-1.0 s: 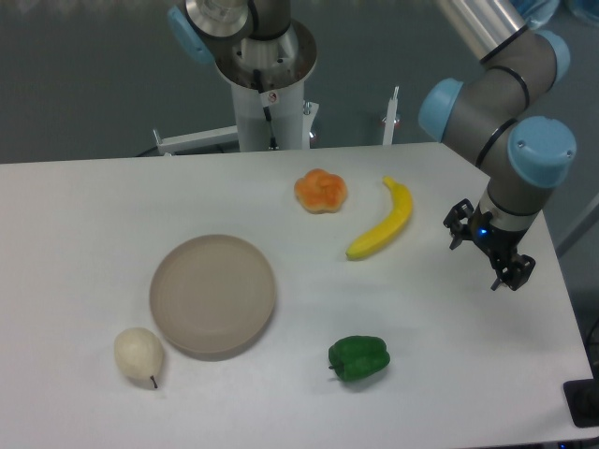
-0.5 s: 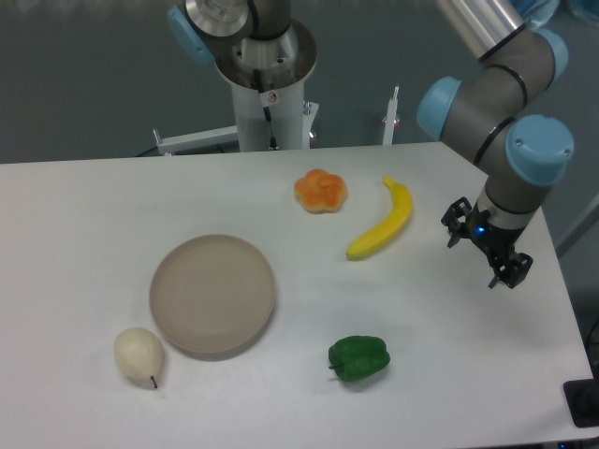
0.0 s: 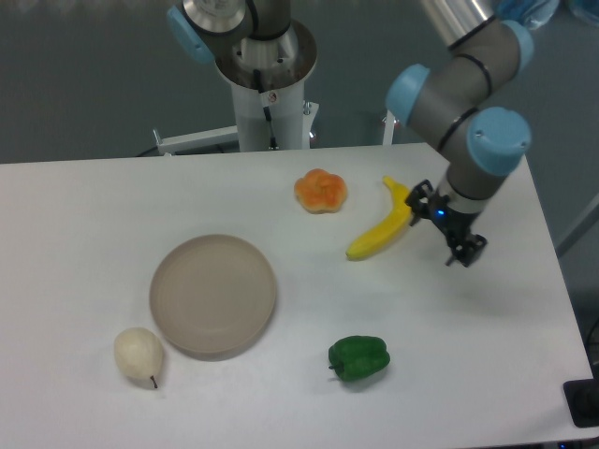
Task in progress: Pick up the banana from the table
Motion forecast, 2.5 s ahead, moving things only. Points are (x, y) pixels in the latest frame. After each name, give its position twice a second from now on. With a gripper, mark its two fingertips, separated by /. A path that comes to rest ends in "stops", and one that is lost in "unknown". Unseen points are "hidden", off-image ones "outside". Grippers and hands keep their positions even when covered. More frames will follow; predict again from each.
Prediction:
yellow banana: (387, 224) (387, 224) (387, 224) (390, 223) (413, 221) (448, 222)
gripper: (448, 261)/(415, 225) (404, 250)/(372, 215) (392, 256)/(361, 223) (376, 243)/(370, 238) (406, 241)/(401, 236) (452, 249)/(448, 246)

